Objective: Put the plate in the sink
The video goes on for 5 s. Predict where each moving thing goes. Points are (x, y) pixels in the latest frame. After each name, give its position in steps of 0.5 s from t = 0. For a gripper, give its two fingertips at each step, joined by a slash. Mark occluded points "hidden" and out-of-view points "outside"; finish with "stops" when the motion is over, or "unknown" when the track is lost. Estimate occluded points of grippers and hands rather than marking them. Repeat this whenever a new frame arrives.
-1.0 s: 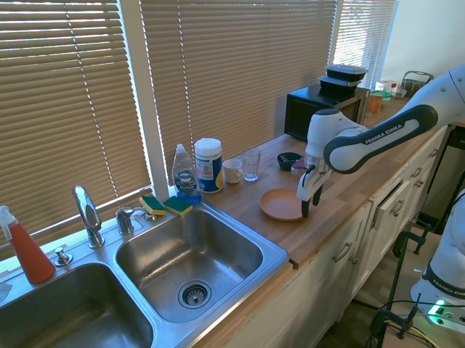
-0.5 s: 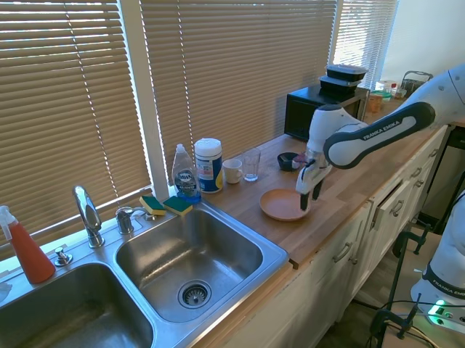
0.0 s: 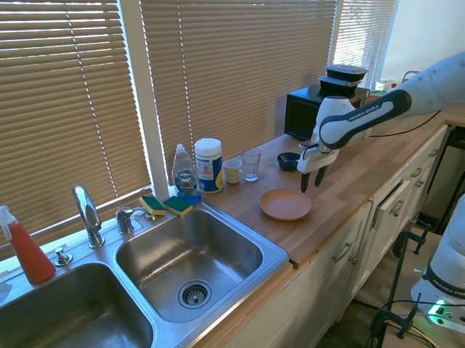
orange plate: (286, 204) (286, 204) (286, 204) (286, 204) (284, 205) (282, 206) (280, 206) (266, 206) (244, 207) (213, 246) (195, 271)
gripper: (315, 188)/(302, 194) (302, 193)/(291, 197) (297, 193)/(286, 196) (296, 195)/(285, 198) (293, 197)/(286, 199) (291, 199)/(288, 200) (289, 199)/(289, 199) (285, 191)/(285, 191) (258, 194)/(258, 194) (219, 226)/(219, 226) (207, 252)/(207, 252)

